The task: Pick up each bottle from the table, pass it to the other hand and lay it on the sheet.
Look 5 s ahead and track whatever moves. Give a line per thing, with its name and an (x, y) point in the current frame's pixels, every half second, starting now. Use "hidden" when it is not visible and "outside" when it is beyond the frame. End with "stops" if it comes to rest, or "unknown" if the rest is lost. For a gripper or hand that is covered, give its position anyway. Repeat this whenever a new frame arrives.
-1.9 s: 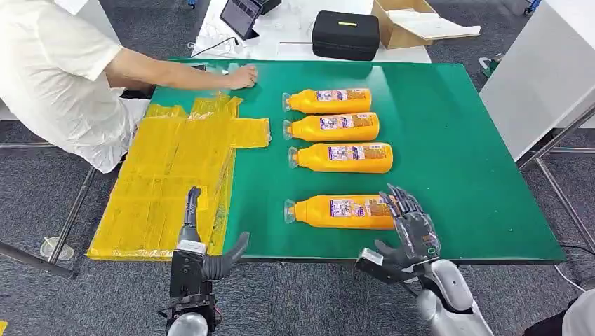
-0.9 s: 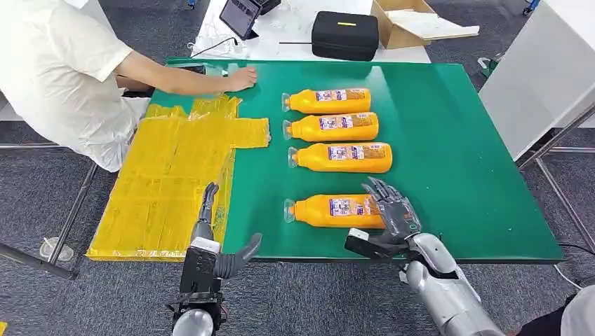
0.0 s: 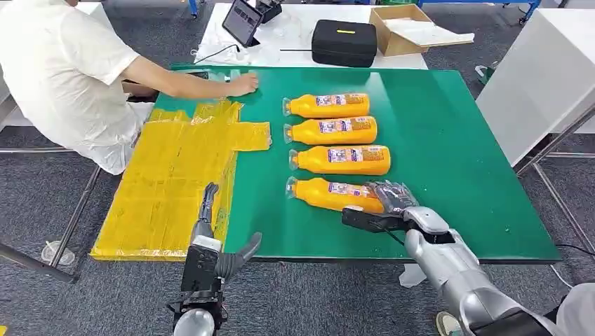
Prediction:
orange detergent bottle: (342, 196) (346, 193) (317, 201) (304, 202) (271, 204) (252, 209) (239, 214) (226, 218) (214, 213) (170, 197) (162, 191)
robot's left hand: (253, 208) (252, 208) (255, 215) (250, 221) (267, 219) (264, 213) (256, 203) (243, 222) (228, 214) (177, 203) (181, 188)
robot's right hand: (387, 211) (392, 212) (362, 218) (344, 219) (300, 225) (282, 225) (270, 230) (257, 215) (263, 216) (383, 193) (442, 191)

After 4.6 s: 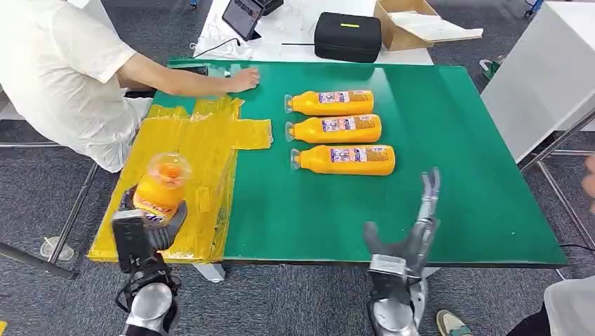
orange detergent bottle: (160, 193) (163, 190) (182, 200) (186, 203) (186, 203) (189, 203) (193, 203) (194, 203) (196, 187) (202, 145) (201, 105)
orange detergent bottle: (343, 161) (343, 161) (343, 161) (343, 161) (343, 161) (344, 172) (346, 187) (347, 202) (347, 204) (346, 203) (344, 199)
robot's left hand: (177, 198) (191, 189) (217, 193) (214, 201) (216, 204) (244, 202) (252, 197) (272, 214) (274, 217) (279, 214) (285, 209)
robot's right hand: (411, 193) (441, 191) (414, 189) (396, 189) (386, 190) (385, 192) (383, 192) (382, 198) (392, 207) (394, 194) (391, 190)

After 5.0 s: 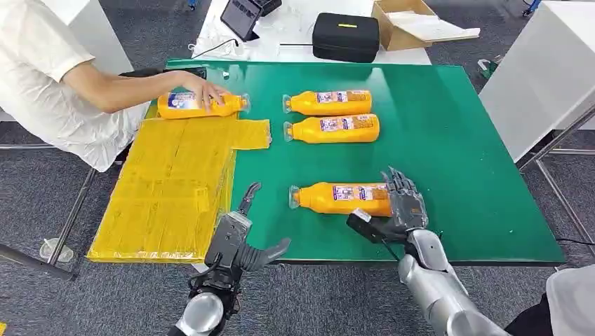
orange detergent bottle: (344, 199) (343, 195) (342, 193) (336, 189) (335, 183) (288, 194) (250, 206) (238, 203) (215, 192) (187, 190) (161, 193)
orange detergent bottle: (334, 129) (332, 131) (332, 131) (334, 132) (348, 146) (358, 181) (357, 200) stops
robot's left hand: (285, 209) (288, 209) (290, 208) (289, 206) (271, 219) (275, 212) (273, 198) (261, 209) (244, 199) (207, 179) (179, 188)
robot's right hand: (391, 190) (391, 208) (389, 209) (380, 209) (372, 211) (318, 216) (282, 224) (270, 218) (267, 206) (280, 219) (365, 202)

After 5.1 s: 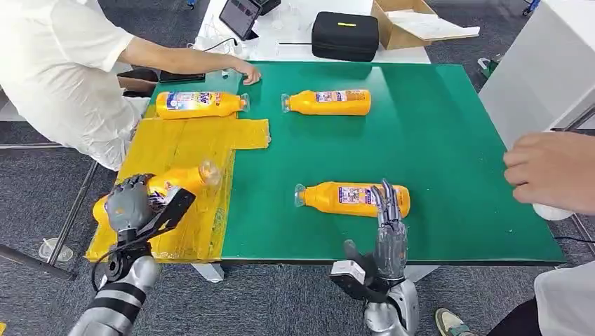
orange detergent bottle: (155, 194) (165, 195) (169, 191) (172, 191) (178, 194) (178, 194) (180, 188) (190, 156) (199, 123) stops
orange detergent bottle: (355, 200) (355, 200) (355, 200) (355, 200) (355, 200) (355, 200) (355, 199) (352, 196) (350, 193) (347, 185) (345, 181)
robot's left hand: (180, 188) (194, 193) (210, 202) (212, 203) (249, 207) (286, 224) (295, 224) (306, 217) (306, 213) (303, 209) (299, 207)
robot's right hand: (366, 203) (363, 201) (356, 199) (352, 199) (350, 201) (397, 190) (409, 187) (389, 177) (380, 193) (377, 198) (370, 199)

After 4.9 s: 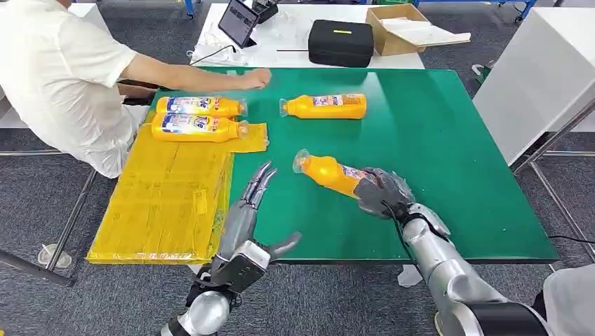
orange detergent bottle: (345, 179) (348, 186) (350, 194) (352, 201) stops
orange detergent bottle: (325, 107) (336, 144) (347, 182) (352, 201) stops
robot's left hand: (302, 209) (282, 204) (275, 200) (266, 181) (260, 201) (264, 205) (218, 193) (199, 184) (227, 189) (232, 208) (236, 208)
robot's right hand: (374, 199) (333, 200) (297, 208) (275, 219) (268, 210) (272, 200) (332, 196) (383, 194) (385, 184) (373, 179) (331, 191)

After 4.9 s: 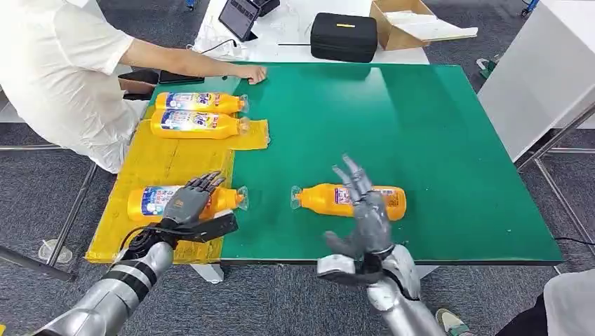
orange detergent bottle: (351, 201) (351, 201) (351, 201) (350, 199) (349, 195) (346, 192) (340, 191) (323, 199) (305, 208) (271, 201) (252, 203)
orange detergent bottle: (351, 201) (351, 201) (351, 201) (350, 199) (349, 195) (346, 192) (340, 191) (323, 199) (305, 208) (271, 201) (252, 203)
robot's left hand: (234, 206) (246, 209) (265, 219) (279, 228) (282, 225) (282, 222) (285, 223) (269, 205) (277, 220) (276, 209) (267, 196)
robot's right hand: (337, 185) (338, 190) (358, 186) (384, 183) (389, 183) (386, 200) (387, 205) (380, 214) (336, 226) (292, 224) (278, 228)

